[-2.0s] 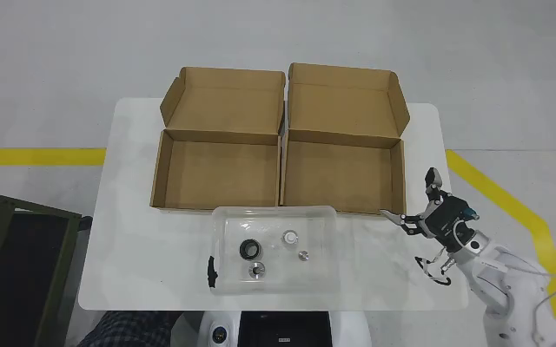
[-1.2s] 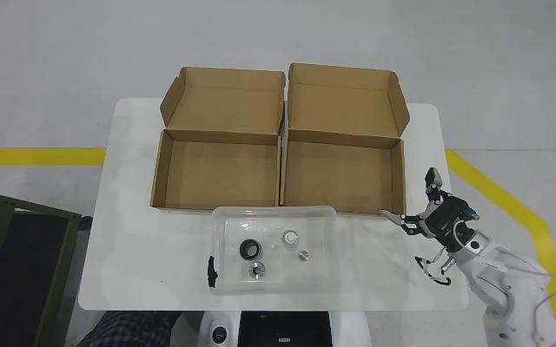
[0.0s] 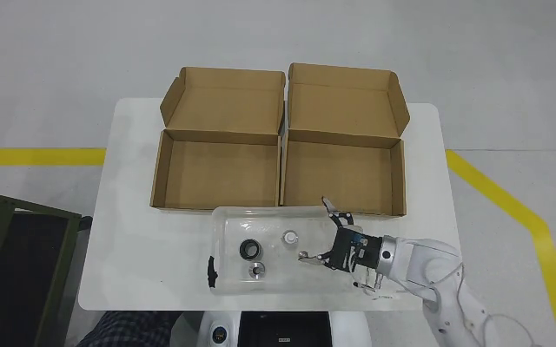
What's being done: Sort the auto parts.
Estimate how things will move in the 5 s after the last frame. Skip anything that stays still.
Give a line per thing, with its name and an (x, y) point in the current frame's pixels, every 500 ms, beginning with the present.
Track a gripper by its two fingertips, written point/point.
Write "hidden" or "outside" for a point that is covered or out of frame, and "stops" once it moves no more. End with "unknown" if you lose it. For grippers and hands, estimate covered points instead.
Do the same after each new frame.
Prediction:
small white bottle: (290, 239) (290, 239) (290, 239) (290, 239) (289, 239) (288, 238) (285, 235) (301, 205) (321, 186) (324, 179) (315, 165)
robot gripper: (298, 259)/(322, 197) (283, 278)/(296, 215) (278, 277)/(290, 218) (278, 266)/(287, 221) (279, 255)/(285, 225) (278, 247)/(283, 225) (275, 246)/(281, 220) (291, 217)/(299, 188) (311, 197)/(320, 168) (314, 187)/(325, 160) (305, 172)/(318, 148)

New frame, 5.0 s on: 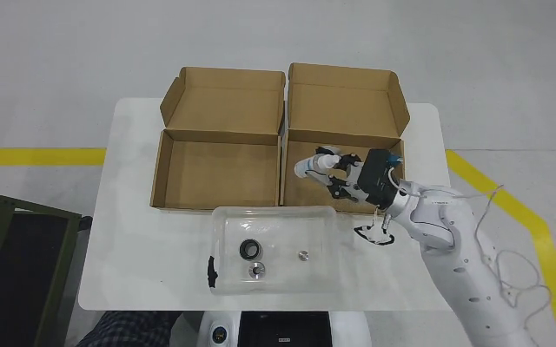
robot gripper: (305, 172)/(318, 148) (301, 165)/(313, 145) (299, 164)/(311, 145) (297, 169)/(316, 136) (295, 175)/(323, 126) (301, 198)/(326, 137) (298, 235)/(313, 174) (296, 266)/(302, 206) (295, 267)/(298, 217) (294, 269)/(295, 228) (292, 269)/(292, 238)

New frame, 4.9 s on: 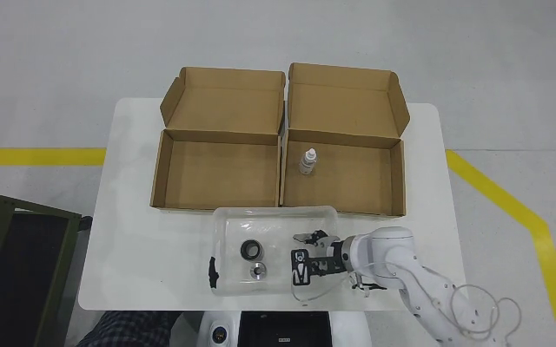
robot gripper: (293, 270)/(293, 237) (291, 265)/(288, 242) (296, 246)/(294, 228) (305, 218)/(307, 199) (314, 190)/(320, 171) (317, 184)/(323, 167) (320, 182)/(324, 167) (322, 181)/(326, 166) (323, 181)/(329, 159) (321, 181)/(334, 144) (310, 194)/(325, 146)

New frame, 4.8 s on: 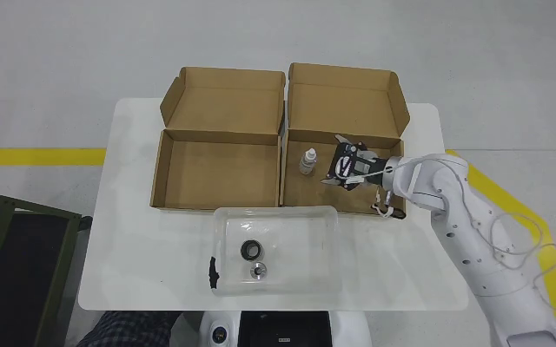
black cylindrical sleeve: (251, 250) (251, 250) (251, 250) (251, 250) (251, 250) (250, 249) (248, 246) (248, 246) (246, 246) (244, 244) (247, 231)
robot gripper: (320, 181)/(336, 134) (296, 214)/(308, 164) (273, 246)/(280, 194) (254, 271)/(256, 218) (252, 271)/(252, 218) (251, 269)/(248, 218) (250, 266)/(246, 218) (246, 264)/(241, 223) (243, 261)/(238, 230) (240, 258)/(237, 230) (241, 247)/(242, 214)

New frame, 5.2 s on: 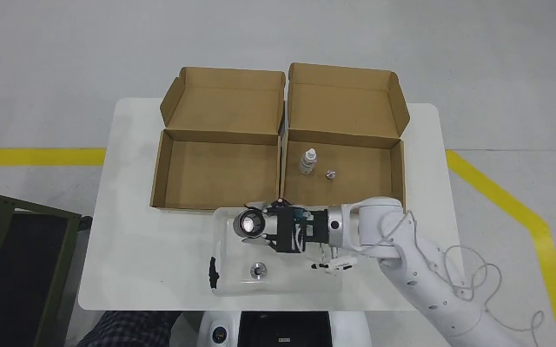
black cylindrical sleeve: (248, 224) (260, 206) (257, 197) (253, 188) (250, 180) (246, 168) (244, 157) (249, 156) hidden hidden hidden
robot gripper: (242, 241)/(245, 205) (250, 224)/(258, 185) (246, 214)/(255, 177) (242, 204)/(253, 169) (238, 194)/(250, 160) (236, 181)/(248, 151) (235, 169)/(247, 144) (240, 165)/(253, 142) (235, 169)/(248, 139) (228, 175)/(242, 136) (222, 203)/(234, 154)

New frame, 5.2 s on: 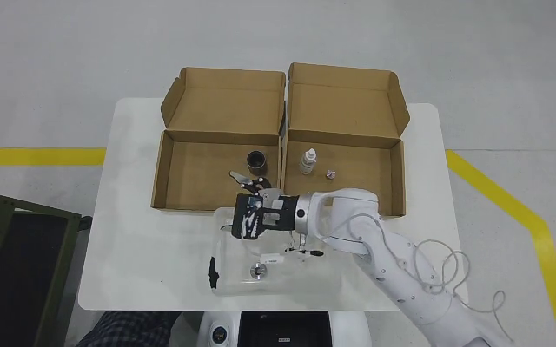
robot gripper: (221, 228)/(230, 173) (233, 272)/(234, 214) (249, 281)/(251, 222) (250, 282)/(250, 228) (251, 283)/(248, 234) (249, 284)/(246, 242) (249, 284)/(246, 244) (250, 283)/(246, 246) stops

